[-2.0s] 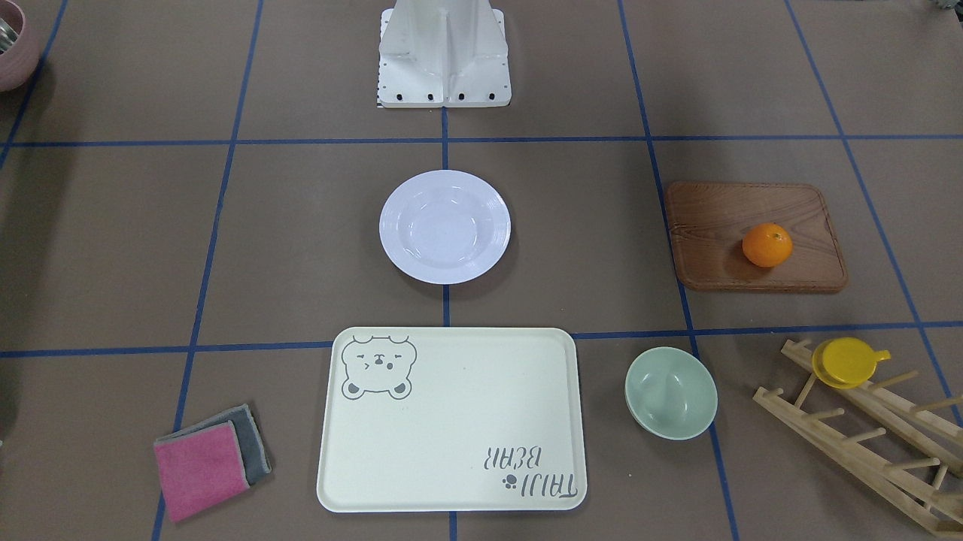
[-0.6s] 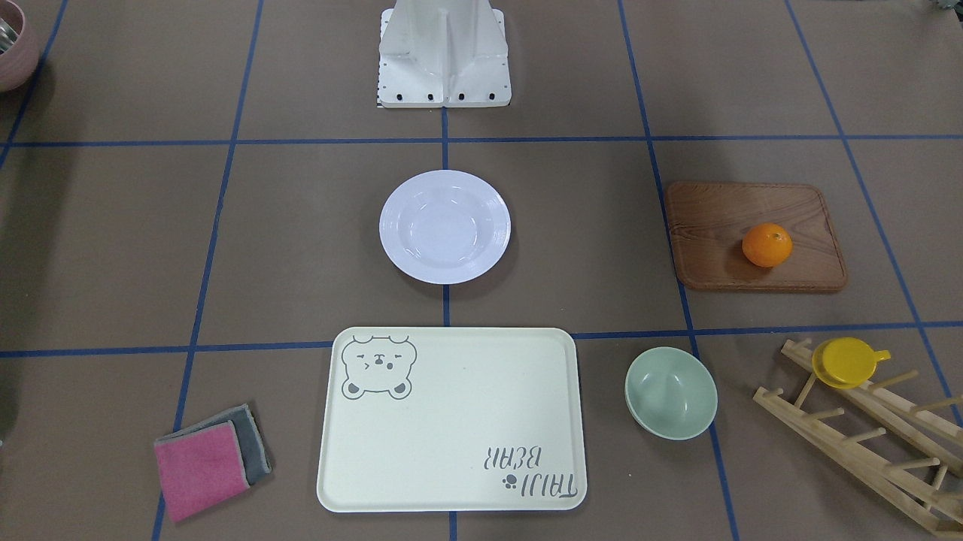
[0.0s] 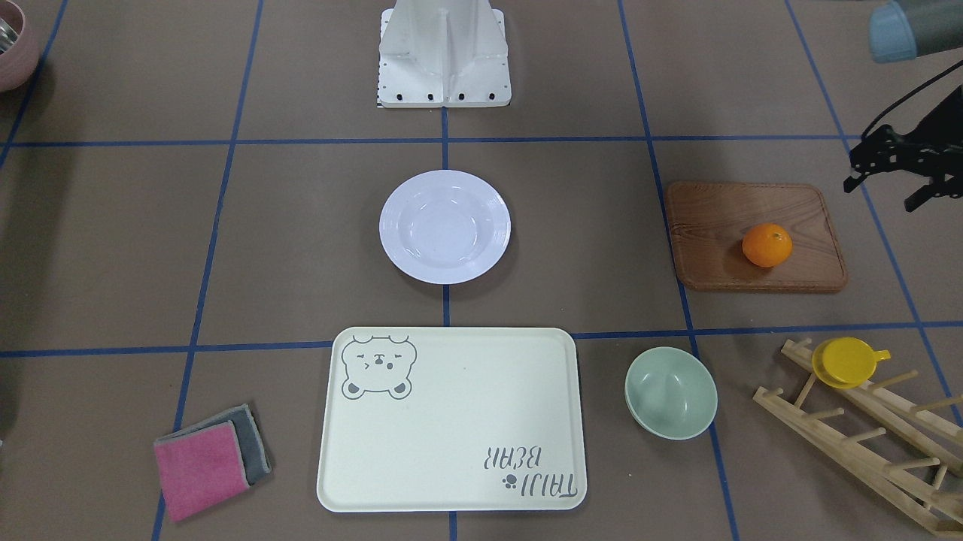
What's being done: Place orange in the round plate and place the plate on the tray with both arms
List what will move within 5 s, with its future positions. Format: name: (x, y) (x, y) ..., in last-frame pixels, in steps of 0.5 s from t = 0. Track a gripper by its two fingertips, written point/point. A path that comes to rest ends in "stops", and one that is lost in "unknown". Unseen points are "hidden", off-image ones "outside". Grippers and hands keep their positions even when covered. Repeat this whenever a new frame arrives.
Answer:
orange: (767, 245) (767, 245) (767, 245) (765, 245) (759, 245) (726, 245) (642, 240) (534, 232) (444, 226) (435, 230) (445, 225)
robot's left gripper: (907, 208)/(849, 190) (819, 229)/(767, 216) (798, 241)/(749, 228) (788, 254)/(738, 243) (780, 254)/(736, 243) (754, 251)/(714, 239) (637, 250)/(594, 243) (518, 232)/(475, 231) (465, 230)/(423, 231) (464, 221)/(413, 220) (498, 218)/(444, 213)

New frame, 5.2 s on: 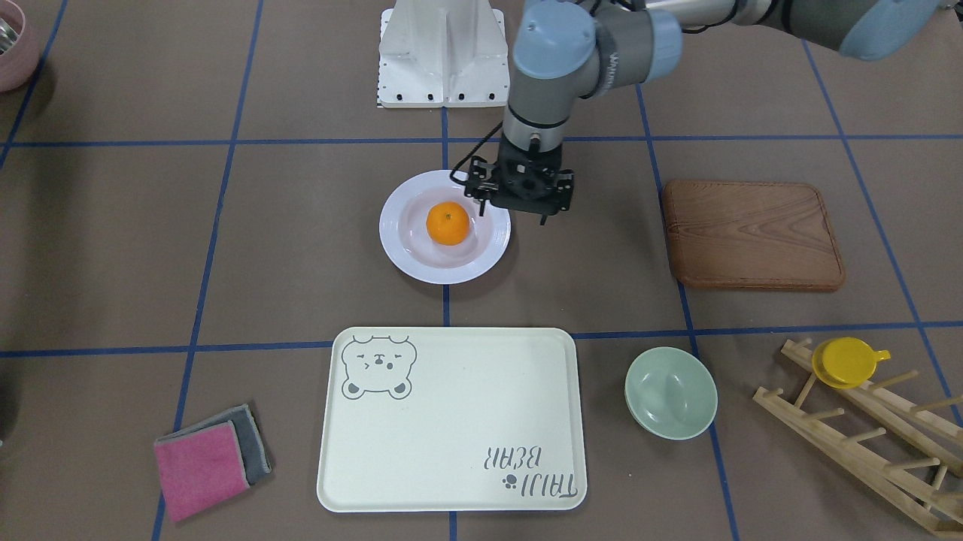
orange: (448, 224) (448, 224) (448, 224) (448, 224) (448, 224) (448, 224) (448, 224) (448, 224) (455, 232) (464, 243) (467, 263)
white round plate: (445, 227) (445, 227) (445, 227) (445, 227) (445, 227) (445, 227) (445, 227) (445, 227) (450, 230) (456, 234) (457, 250)
robot's left gripper: (537, 224)/(482, 215) (716, 254)/(653, 237) (935, 256)/(863, 230) outside outside outside outside stops
robot's right gripper: outside outside (23, 194)/outside (129, 196)/(73, 216) (243, 202)/(192, 213) (348, 199)/(310, 201) (393, 209)/(366, 205) (399, 218)/(377, 214) (412, 221)/(396, 218) (411, 220)/(403, 219) (409, 219)/(406, 220)

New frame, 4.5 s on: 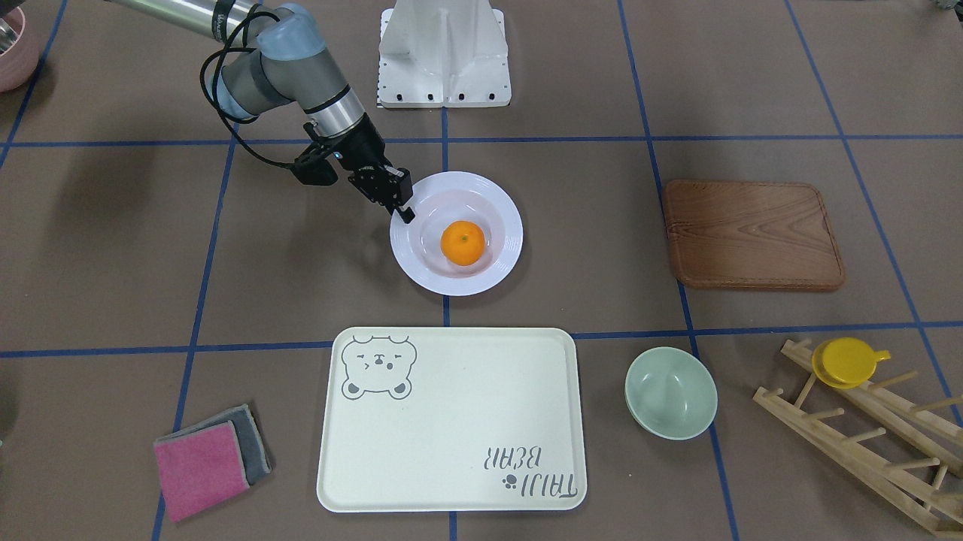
orange: (463, 242) (467, 262) (470, 281) (474, 301) (471, 341) (468, 384) (464, 421) stops
white round plate: (456, 233) (457, 249) (458, 265) (459, 281) (459, 323) (460, 367) (460, 404) stops
robot's right gripper: (411, 220)/(402, 219) (409, 220)/(406, 220) (410, 213)/(409, 214) (403, 251)/(402, 251) (412, 346)/(412, 346) (410, 373)/(410, 372) (421, 331)/(400, 329) (367, 310)/(316, 311) (216, 311)/(148, 323) (26, 292)/outside outside

